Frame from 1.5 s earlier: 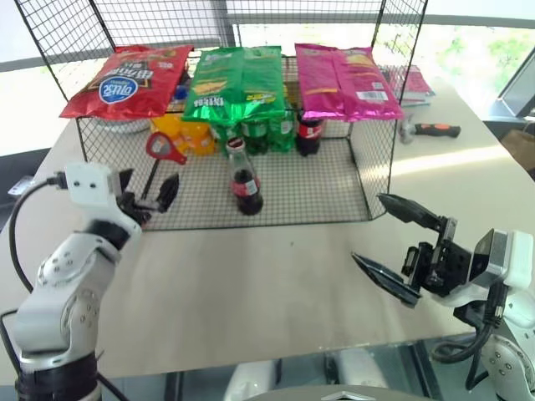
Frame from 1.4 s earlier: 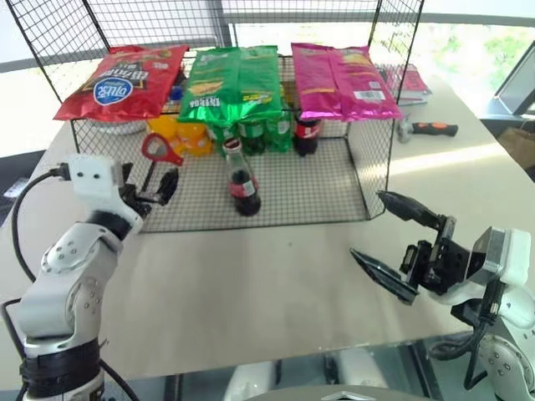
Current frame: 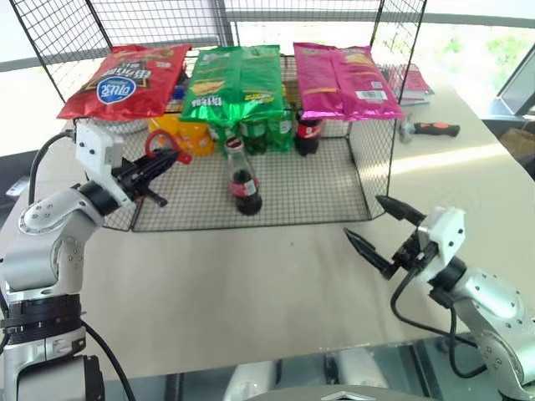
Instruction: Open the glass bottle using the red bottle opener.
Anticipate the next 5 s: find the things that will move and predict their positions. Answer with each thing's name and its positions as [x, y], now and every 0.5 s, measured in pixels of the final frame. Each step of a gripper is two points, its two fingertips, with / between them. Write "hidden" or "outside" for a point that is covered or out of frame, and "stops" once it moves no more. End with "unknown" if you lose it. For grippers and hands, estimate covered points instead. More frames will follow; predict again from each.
red bottle opener: [166, 146] [159, 138] [176, 196] [269, 216] [280, 221] [281, 228] [286, 230] [295, 231] [307, 217] [307, 190] [314, 185]
left gripper: [173, 155]/[179, 153] [169, 145]/[174, 140] [185, 204]/[191, 199] [275, 227]/[280, 222] [287, 233]/[293, 230] [289, 241]/[295, 238] [279, 243]/[286, 248] [263, 243]/[271, 262] [232, 218]/[250, 240] [211, 174]/[244, 190] [232, 170]/[266, 180]
right gripper: [375, 197]/[344, 229] [370, 208]/[341, 239] [341, 217]/[323, 251] [293, 225]/[294, 258] [288, 232]/[287, 264] [286, 243]/[284, 271] [289, 250]/[287, 269] [296, 251]/[294, 262] [307, 234]/[305, 239] [309, 204]/[305, 209] [315, 199]/[311, 204]

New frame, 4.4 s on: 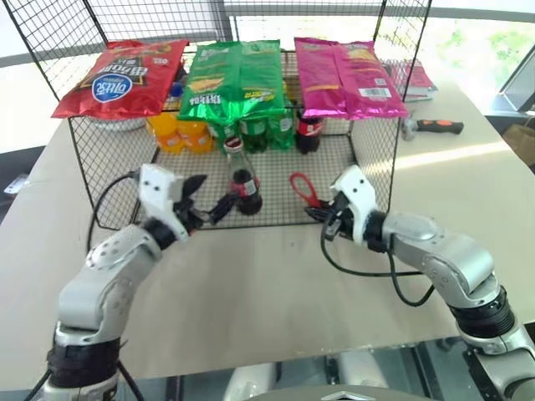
red bottle opener: [306, 191] [313, 186] [324, 182] [330, 179] [334, 176] [313, 180] [291, 190] [281, 193] [280, 191] [282, 188] [284, 186]
glass cola bottle: [244, 180] [243, 180] [255, 189] [262, 213] [267, 231] [268, 230] [270, 230] [270, 229] [272, 228] [274, 226] [276, 225]
red bottle cap: [233, 142] [232, 141] [237, 146] [250, 175] [262, 201] [264, 199] [265, 198] [266, 196] [267, 193] [269, 190] [270, 187]
left gripper: [207, 175]/[239, 192] [228, 171]/[261, 182] [255, 181]/[281, 198] [265, 198]/[291, 223] [269, 209]/[298, 239] [269, 209]/[295, 236] [269, 208]/[294, 232] [270, 207]/[294, 230] [272, 206]/[295, 228] [273, 204]/[297, 225] [275, 202]/[299, 223]
right gripper: [308, 205]/[304, 210] [314, 200]/[310, 205] [324, 195]/[320, 200] [331, 192]/[327, 196] [334, 189]/[330, 193] [318, 184]/[317, 193] [300, 183]/[303, 196] [289, 181]/[294, 197] [289, 180]/[294, 196] [293, 175]/[296, 192] [295, 173]/[298, 190]

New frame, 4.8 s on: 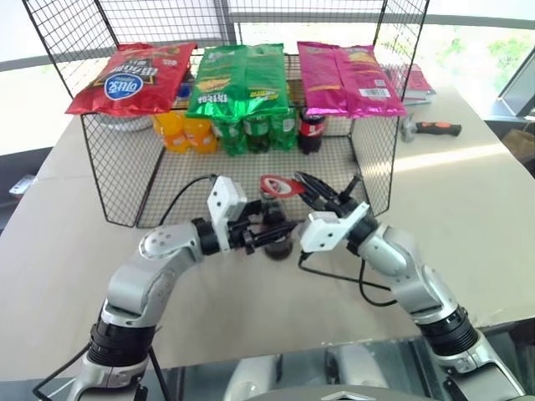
red bottle opener: [283, 186] [284, 186] [284, 186] [282, 186] [289, 158] [332, 211] [344, 244] [352, 248] [356, 246] stops
red bottle cap: [270, 187] [271, 187] [272, 186] [274, 188] hidden hidden hidden hidden hidden hidden [175, 250]
left gripper: [274, 202]/[298, 223] [275, 202]/[300, 223] [276, 201]/[301, 222] [277, 203]/[302, 224] [279, 203]/[303, 225] [280, 203]/[305, 226] [282, 207]/[301, 232] [282, 209]/[300, 235] [271, 215]/[291, 241] [243, 228]/[267, 255] [216, 242]/[244, 270]
right gripper: [295, 173]/[298, 190] [296, 173]/[298, 190] [296, 173]/[298, 190] [293, 164]/[298, 179] [299, 143]/[303, 157] [334, 222]/[332, 230] [355, 245]/[334, 279] [364, 239]/[341, 278] [370, 233]/[350, 265] [382, 231]/[360, 262] [394, 230]/[370, 259]

